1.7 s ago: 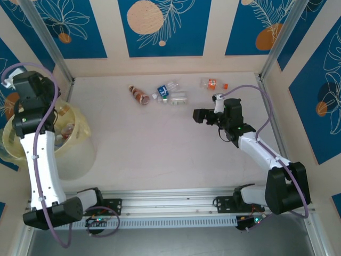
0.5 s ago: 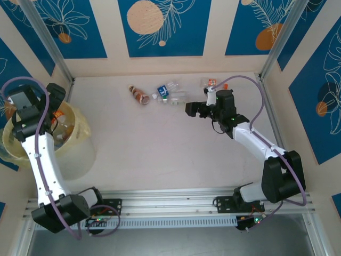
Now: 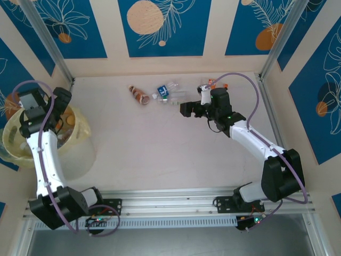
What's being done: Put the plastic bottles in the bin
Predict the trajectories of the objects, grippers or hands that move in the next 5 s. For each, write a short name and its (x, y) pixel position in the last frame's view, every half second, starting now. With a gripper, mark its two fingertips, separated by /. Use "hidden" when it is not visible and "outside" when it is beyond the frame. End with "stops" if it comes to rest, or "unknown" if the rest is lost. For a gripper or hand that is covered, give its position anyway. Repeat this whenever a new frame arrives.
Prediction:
clear bottle with orange label and cap: (214, 84) (214, 84) (214, 84) (214, 84) (208, 86) (206, 87) (205, 86) (196, 93) (185, 102) (174, 111) (172, 110)
robot's left gripper: (56, 113)/(66, 95) (75, 86)/(91, 72) (116, 81)/(135, 74) (134, 90)/(150, 86) (131, 88)/(148, 84) (131, 89)/(148, 85) (135, 94)/(150, 91) (147, 98)/(159, 94) (169, 108)/(178, 105) (175, 104)/(181, 102) (177, 102)/(180, 101)
robot's right gripper: (181, 106)/(197, 103) (182, 105)/(197, 102) (195, 94)/(211, 90) (210, 78)/(222, 75) (203, 91)/(214, 87) (200, 95)/(207, 91) (204, 94)/(212, 90) (188, 116)/(195, 112) (174, 119)/(181, 117) (167, 116)/(173, 113) (166, 117)/(171, 114)

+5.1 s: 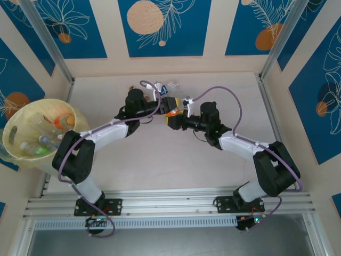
clear bottle with orange label and cap: (172, 110) (158, 105) (109, 89) (65, 102) (55, 119) (56, 120) (57, 120) (55, 126) (54, 129) stops
robot's left gripper: (176, 102)/(180, 101) (161, 96)/(166, 95) (107, 77)/(119, 77) (46, 90)/(60, 85) (39, 108)/(52, 101) (47, 125)/(68, 111) (52, 124)/(72, 110) (36, 123)/(57, 106) (92, 95)/(112, 87) (126, 89)/(144, 82) (133, 92)/(148, 84)
robot's right gripper: (165, 118)/(171, 114) (172, 118)/(183, 106) (186, 107)/(202, 103) (185, 105)/(201, 103) (182, 102)/(199, 100) (181, 103)/(197, 101) (180, 105)/(196, 103) (179, 106)/(195, 104) (179, 105)/(195, 102) (189, 103)/(207, 101) (196, 106)/(214, 104)

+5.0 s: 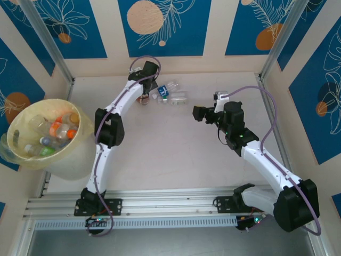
brown drink bottle: (140, 95) (140, 95) (140, 95) (136, 90) (120, 73) (75, 80) (33, 121) hidden hidden hidden hidden
robot's left gripper: (133, 92)/(148, 84) (135, 102)/(146, 95) (140, 99)/(147, 97) (139, 96)/(146, 94) (140, 71)/(149, 70) (80, 87)/(92, 84) (37, 137)/(47, 129) (25, 155)/(45, 136) (52, 127)/(68, 109) (37, 142)/(54, 122) (31, 129)/(49, 108)
robot's right gripper: (196, 106)/(214, 104) (198, 109)/(217, 107) (200, 111)/(219, 108) (200, 114)/(218, 110) (197, 114)/(214, 110) (190, 107)/(206, 104) (185, 105)/(201, 101) (184, 103)/(199, 99) (178, 105)/(193, 100) (177, 106)/(192, 100) (174, 105)/(190, 100)

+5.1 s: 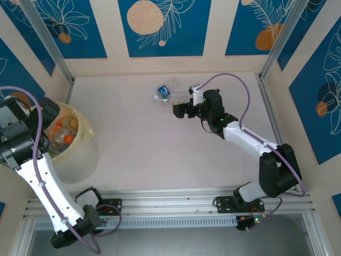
clear bottle with white-green label: (173, 99) (173, 99) (173, 99) (173, 99) (173, 99) (173, 99) (173, 101) (172, 108) (160, 109) (156, 108) (132, 99)
robot's left gripper: (31, 126)/(49, 106) (27, 141)/(44, 120) (24, 143)/(38, 121) (40, 111)/(55, 92) (95, 93)/(114, 83) (114, 91)/(132, 85) (120, 92)/(137, 88) (122, 97)/(139, 92) (138, 103)/(149, 95) (145, 98)/(149, 94) (143, 96)/(147, 93)
robot's right gripper: (174, 106)/(190, 100) (174, 107)/(190, 101) (174, 108)/(189, 102) (174, 108)/(190, 101) (176, 99)/(188, 91) (177, 98)/(185, 88) (174, 107)/(180, 96) (177, 115)/(180, 107) (161, 117)/(165, 110) (154, 115)/(157, 109) (153, 116)/(158, 105)

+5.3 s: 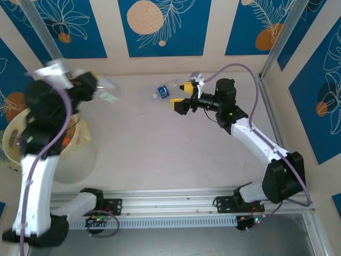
clear bottle with white-green label: (99, 86) (70, 105) (53, 116) (55, 116) (52, 115) (50, 112) (51, 116) (49, 116) stops
robot's left gripper: (88, 75)/(95, 73) (27, 97)/(35, 90) (31, 110)/(35, 103) (33, 116)/(40, 104) (18, 112)/(33, 91) (44, 101)/(59, 84) (42, 107)/(57, 90) (39, 98)/(56, 81) (116, 72)/(137, 70) (150, 77)/(167, 81) (163, 77)/(174, 86)
robot's right gripper: (170, 101)/(179, 88) (172, 104)/(183, 95) (174, 105)/(186, 97) (173, 106)/(184, 98) (169, 108)/(180, 100) (166, 109)/(178, 101) (166, 111)/(177, 102) (167, 109)/(179, 100) (181, 101)/(196, 96) (193, 104)/(210, 100) (201, 110)/(218, 105)

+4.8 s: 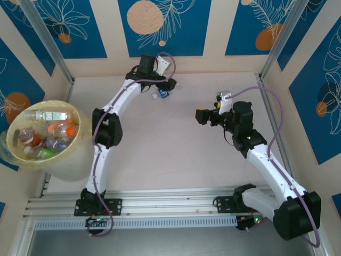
clear bottle with blue label: (166, 90) (166, 90) (166, 90) (167, 89) (166, 78) (152, 73) (120, 83) (81, 99) (41, 115) (30, 129) (28, 139)
robot's left gripper: (160, 75)/(174, 83) (164, 78)/(175, 88) (165, 82)/(175, 92) (165, 89)/(171, 95) (166, 87)/(171, 92) (147, 58)/(155, 65) (106, 83)/(118, 85) (34, 112)/(47, 105) (28, 129)/(39, 119) (41, 128)/(49, 118) (31, 149)/(41, 132)
robot's right gripper: (198, 109)/(215, 104) (201, 111)/(219, 106) (202, 112)/(219, 107) (202, 112)/(219, 107) (202, 114)/(219, 109) (196, 111)/(212, 108) (192, 104)/(206, 102) (189, 104)/(203, 102) (188, 105)/(202, 103) stops

